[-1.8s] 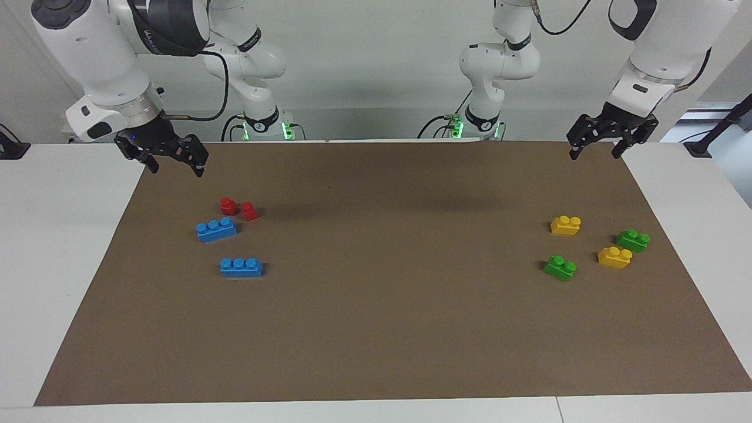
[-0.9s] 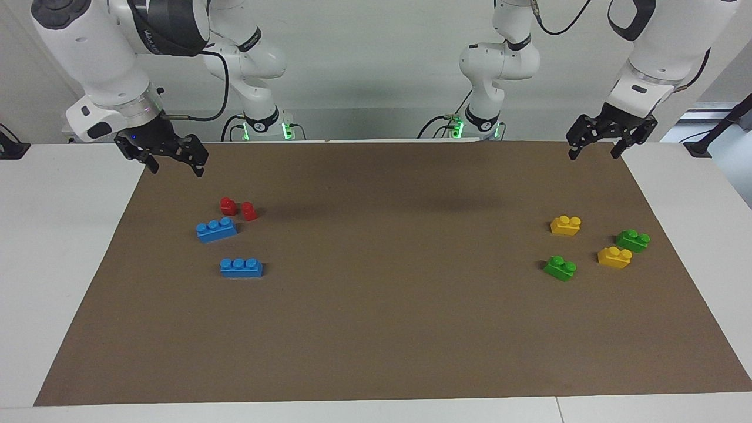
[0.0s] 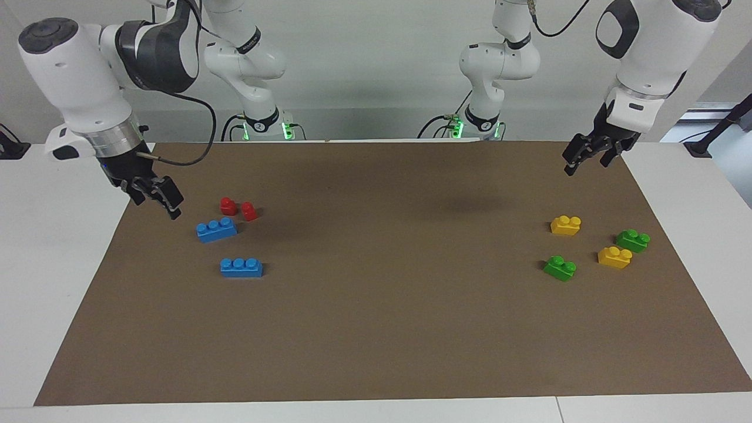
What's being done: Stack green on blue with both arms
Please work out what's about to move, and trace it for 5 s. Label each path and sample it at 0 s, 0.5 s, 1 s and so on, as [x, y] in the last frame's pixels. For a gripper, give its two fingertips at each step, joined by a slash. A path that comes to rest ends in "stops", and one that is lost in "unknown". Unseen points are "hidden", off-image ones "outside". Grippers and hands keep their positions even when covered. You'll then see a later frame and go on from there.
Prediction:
long blue brick: [241, 268] [241, 268] [241, 268] [241, 268] [241, 268] [241, 268] [240, 269] [269, 270] [338, 260] [399, 247] [409, 248]
green brick: [559, 268] [559, 268] [559, 268] [559, 268] [559, 268] [559, 268] [559, 268] [559, 268] [559, 269] [558, 265] [547, 241]
robot's left gripper: [572, 172]/[605, 164] [570, 193]/[596, 180] [572, 230]/[590, 211] [574, 258]/[586, 237] [576, 275]/[580, 250] [572, 286]/[577, 261] [572, 290]/[576, 265] [569, 289]/[573, 264] [567, 286]/[569, 271] [567, 283]/[569, 274] [562, 252]/[561, 241]
robot's right gripper: [142, 203]/[175, 216] [179, 227]/[180, 255] [203, 241]/[195, 272] [220, 249]/[214, 280] [227, 250]/[219, 280] [232, 253]/[226, 279] [233, 262]/[230, 275] [238, 268]/[234, 280] [341, 260]/[340, 271] [390, 244]/[391, 254] [399, 246]/[401, 256]

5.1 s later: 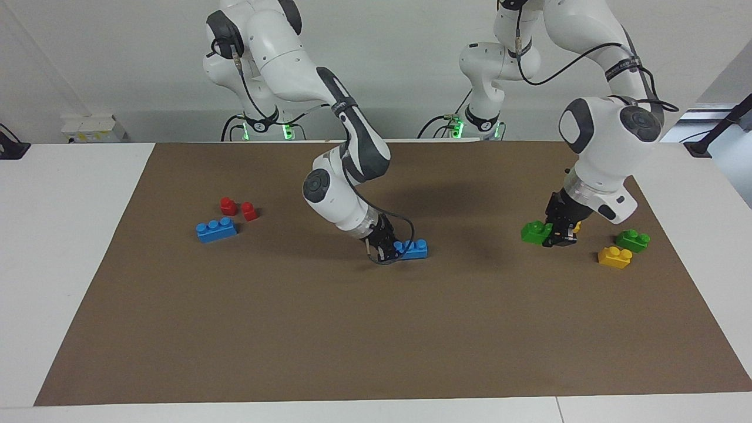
green brick: [536, 233] [475, 224] [444, 222] [427, 235] [418, 239] [414, 240] stops
robot's left gripper: [549, 245]/[547, 234] [489, 235]/[486, 224] [457, 233]/[453, 223] [437, 247]/[434, 238] [432, 248]/[429, 238] [426, 249]/[422, 239] [427, 252]/[424, 243] [431, 259]/[423, 236] [452, 265]/[443, 238] [507, 265]/[503, 236] [551, 261]/[561, 235]
robot's right gripper: [399, 247]/[400, 257] [398, 246]/[399, 256] [398, 246]/[399, 256] [398, 247]/[399, 257] [398, 247]/[399, 258] [398, 247]/[399, 258] [398, 248]/[398, 258] [398, 248]/[398, 258] [390, 245]/[390, 267] [362, 251]/[362, 280] [294, 242]/[308, 266]

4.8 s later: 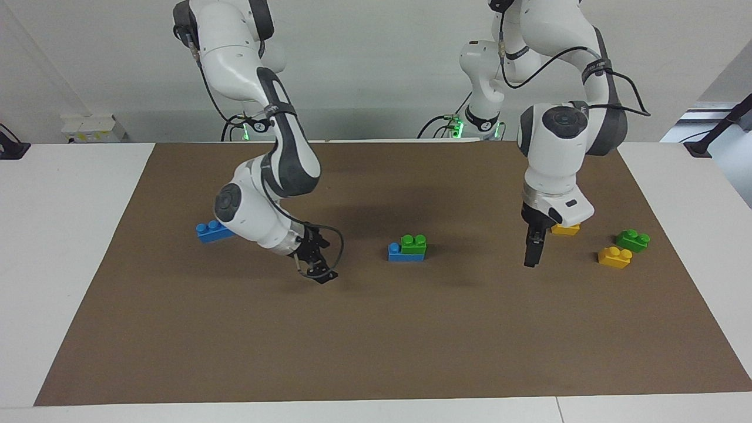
robot's left gripper: [532, 264]/[535, 236] [566, 255]/[585, 233] [579, 232]/[614, 220] [578, 191]/[616, 184] [571, 172]/[608, 167] stops
robot's right gripper: [329, 248]/[336, 276] [260, 225]/[282, 242] [202, 192]/[237, 196] [171, 173]/[209, 175] [164, 171]/[203, 173] [158, 171]/[198, 174] stops

